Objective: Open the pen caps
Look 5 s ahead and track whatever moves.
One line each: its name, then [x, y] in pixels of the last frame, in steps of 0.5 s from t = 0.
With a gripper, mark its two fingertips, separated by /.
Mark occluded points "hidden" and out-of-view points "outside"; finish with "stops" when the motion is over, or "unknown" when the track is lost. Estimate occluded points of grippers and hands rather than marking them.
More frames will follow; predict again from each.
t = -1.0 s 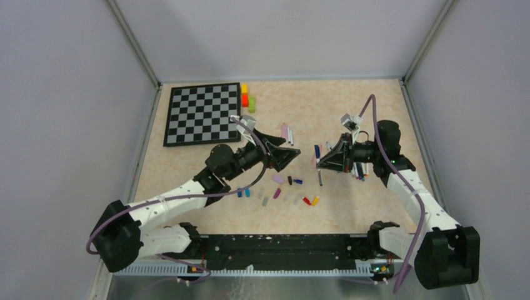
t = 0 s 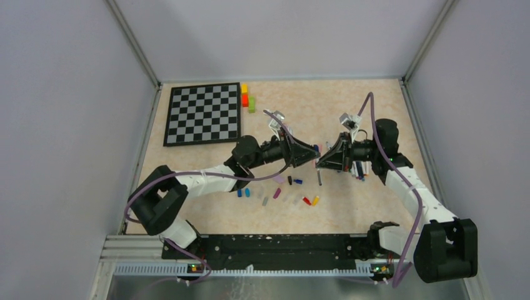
dark blue pen cap: [316, 151] [296, 122] [276, 93] [263, 80] [280, 142] [302, 176] [311, 182] stops
thin white pen: [318, 167] [316, 168] [314, 168] [313, 165] [317, 150] [322, 148] [327, 148] [329, 148] [324, 146] [312, 141] [303, 135]
robot's left gripper: [317, 149]/[320, 153] [321, 152]/[321, 152] [315, 141]/[315, 141] [266, 76]/[266, 76] [278, 146]/[278, 146] [310, 185]/[310, 185] [312, 184]/[312, 184] [308, 183]/[311, 184] [304, 174]/[308, 175] [254, 158]/[277, 163] [242, 160]/[265, 163]
robot's right gripper: [315, 164]/[315, 163] [315, 168]/[315, 161] [312, 162]/[312, 162] [310, 168]/[310, 168] [314, 149]/[315, 149] [321, 152]/[321, 152] [325, 150]/[325, 150] [326, 149]/[326, 149] [324, 151]/[324, 150] [307, 139]/[307, 139] [299, 136]/[300, 136]

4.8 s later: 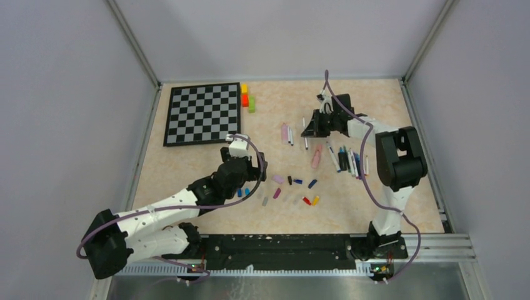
robot's left gripper: [243, 159]/[266, 162] [241, 161]/[264, 164] [238, 160]/[261, 163] [235, 145]/[257, 146] [220, 121]/[242, 120] [205, 107]/[228, 106] [203, 108]/[227, 108] stops
robot's right gripper: [302, 136]/[302, 136] [297, 137]/[299, 137] [298, 133]/[302, 133] [327, 131]/[334, 125] [349, 122]/[366, 109] [359, 112]/[379, 96] [364, 104]/[387, 95] stops

